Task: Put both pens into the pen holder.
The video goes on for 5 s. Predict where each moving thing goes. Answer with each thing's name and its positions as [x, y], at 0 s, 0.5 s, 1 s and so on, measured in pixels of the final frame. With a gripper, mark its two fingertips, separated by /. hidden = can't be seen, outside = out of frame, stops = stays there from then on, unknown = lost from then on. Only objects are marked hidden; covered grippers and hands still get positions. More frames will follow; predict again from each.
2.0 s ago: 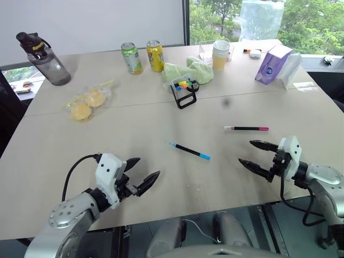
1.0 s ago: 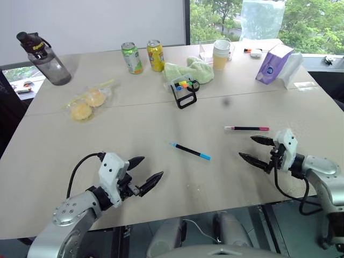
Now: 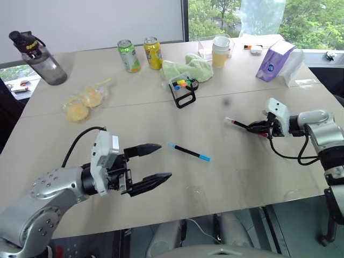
black pen with pink end: [247, 128] [202, 110] [187, 102] [190, 106] [200, 104] [200, 98] [202, 89] [194, 88] [191, 90] [185, 89] [185, 89]
left gripper: [162, 146]/[172, 174] [169, 97]/[182, 99] [187, 84]/[194, 83] [194, 89]/[198, 90] [214, 92]/[214, 97] [214, 82]/[213, 89] [214, 72]/[213, 80] [205, 71]/[205, 80] [197, 72]/[199, 82] [190, 67]/[197, 87] [194, 91]/[199, 114]
right gripper: [247, 126]/[246, 129] [206, 111]/[204, 115] [190, 104]/[188, 108] [204, 101]/[195, 116] [238, 113]/[225, 127] [254, 105]/[240, 119] [268, 96]/[251, 110] [268, 95]/[252, 108] [269, 94]/[252, 107] [267, 97]/[251, 110] [259, 111]/[246, 127]

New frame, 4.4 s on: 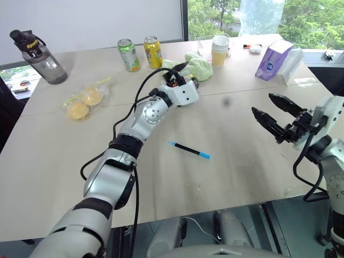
black pen with blue end: [189, 151] [189, 151] [189, 151] [189, 151] [189, 151] [189, 151] [198, 145] [212, 137] [221, 115] [210, 91] [202, 73]
left gripper: [189, 62]/[197, 82] [193, 86]/[198, 108] [197, 111]/[200, 135] [198, 134]/[196, 160] [189, 140]/[178, 162] [191, 139]/[180, 157] [202, 136]/[194, 150] [214, 132]/[211, 140] [220, 113]/[220, 118] [209, 88]/[210, 92] [201, 70]/[204, 74]
right gripper: [269, 94]/[252, 107] [260, 108]/[247, 123] [252, 123]/[242, 140] [246, 137]/[238, 155] [244, 136]/[236, 154] [244, 137]/[235, 155] [248, 142]/[239, 159] [251, 142]/[242, 159] [255, 138]/[245, 155] [260, 119]/[249, 135] [265, 104]/[252, 118]

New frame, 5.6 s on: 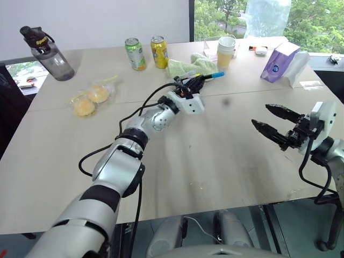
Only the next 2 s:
black pen with blue end: [202, 78] [201, 77] [194, 77] [189, 85] hidden
left gripper: [203, 75]/[205, 80] [200, 74]/[203, 79] [194, 69]/[202, 81] [190, 61]/[202, 80] [189, 52]/[205, 75]

